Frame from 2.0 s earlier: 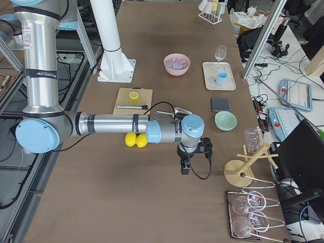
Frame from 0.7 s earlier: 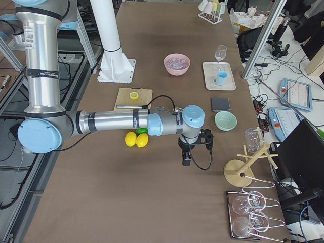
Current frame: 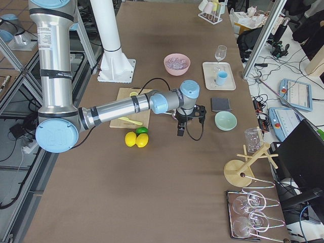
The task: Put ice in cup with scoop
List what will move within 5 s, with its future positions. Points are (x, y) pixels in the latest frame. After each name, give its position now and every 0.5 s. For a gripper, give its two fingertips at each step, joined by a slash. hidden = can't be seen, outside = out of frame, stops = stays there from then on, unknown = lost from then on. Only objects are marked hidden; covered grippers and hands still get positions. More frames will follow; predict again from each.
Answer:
metal scoop: (179, 114) (179, 114) (179, 114) (179, 114) (179, 114) (179, 114) (179, 114) (179, 111) (180, 103) (183, 93) (181, 84)
left gripper: (180, 136)/(180, 128) (173, 122)/(174, 115) (165, 117)/(165, 111) (163, 118)/(164, 111) (163, 119)/(164, 113) (163, 118)/(164, 113) (163, 116)/(164, 113) (163, 113)/(164, 111) (164, 106)/(165, 105) (169, 101)/(168, 99) (171, 94)/(169, 93)
right gripper: outside outside outside outside (189, 13)/(194, 9) (186, 23)/(193, 19) (183, 33)/(191, 30) (179, 42)/(189, 40) (176, 49)/(186, 48) (174, 54)/(185, 53) (174, 55)/(183, 55)

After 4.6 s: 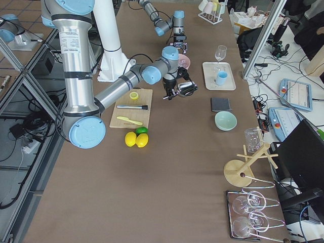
metal scoop: (183, 90) (181, 82) (178, 75) (176, 68) (177, 67) (177, 65) stops
left gripper: (170, 99)/(169, 98) (171, 92)/(169, 91) (172, 85)/(170, 84) (173, 78)/(171, 77) (175, 75)/(173, 74) (178, 71)/(176, 71) (180, 69)/(178, 69) stops

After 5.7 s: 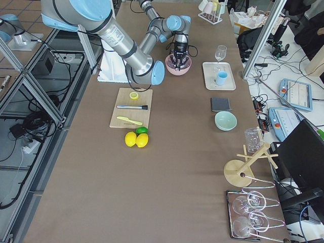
metal scoop: (180, 64) (181, 64) (182, 63) (182, 63) (183, 63) (183, 62) (183, 61) (183, 59) (191, 58) (203, 59) (215, 63)
left gripper: (179, 70)/(177, 70) (179, 70)/(177, 70) (179, 70)/(177, 69) (178, 70)/(176, 69) (178, 70)/(176, 69) (177, 69)/(175, 69) (177, 69)/(175, 69) (177, 69)/(175, 69) (184, 71)/(182, 70) (193, 72)/(191, 71) (204, 74)/(202, 72)
right gripper: (178, 57)/(180, 57) (179, 57)/(181, 57) (180, 57)/(182, 57) (180, 57)/(182, 57) (181, 57)/(183, 57) (181, 57)/(183, 57) (180, 56)/(185, 56) (179, 55)/(188, 55) (183, 44)/(193, 43) (189, 30)/(198, 28) (190, 18)/(197, 15)

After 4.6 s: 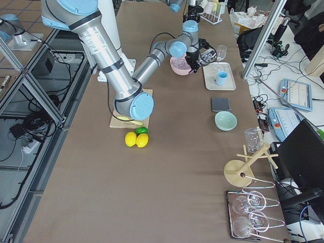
metal scoop: (206, 59) (219, 64) (221, 67) (217, 69) (214, 70) (213, 70) (212, 69) (214, 69) (217, 69) (217, 72) (209, 84)
left gripper: (195, 72)/(193, 71) (207, 74)/(205, 73) (208, 74)/(207, 73) (205, 73)/(204, 71) (202, 72)/(201, 70) (201, 70)/(201, 68) (202, 69)/(201, 67) (205, 69)/(204, 67) (208, 69)/(207, 67) (207, 72)/(206, 70) (196, 85)/(196, 82)
right gripper: (191, 27)/(199, 24) (190, 15)/(196, 12) outside outside outside outside outside outside outside outside outside

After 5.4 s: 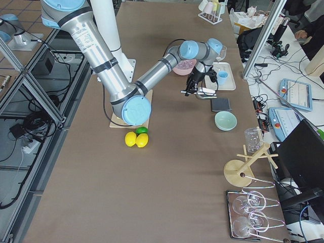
metal scoop: (203, 93) (191, 105) (186, 107) (181, 108) (179, 109) stops
left gripper: (186, 95)/(187, 93) (174, 107)/(175, 105) (169, 108)/(170, 106) (165, 109)/(165, 107) (164, 111)/(165, 107) (166, 114)/(167, 108) (170, 116)/(171, 109) (183, 115)/(183, 108) (185, 137)/(185, 129) (186, 164)/(185, 155) (185, 174)/(185, 165)

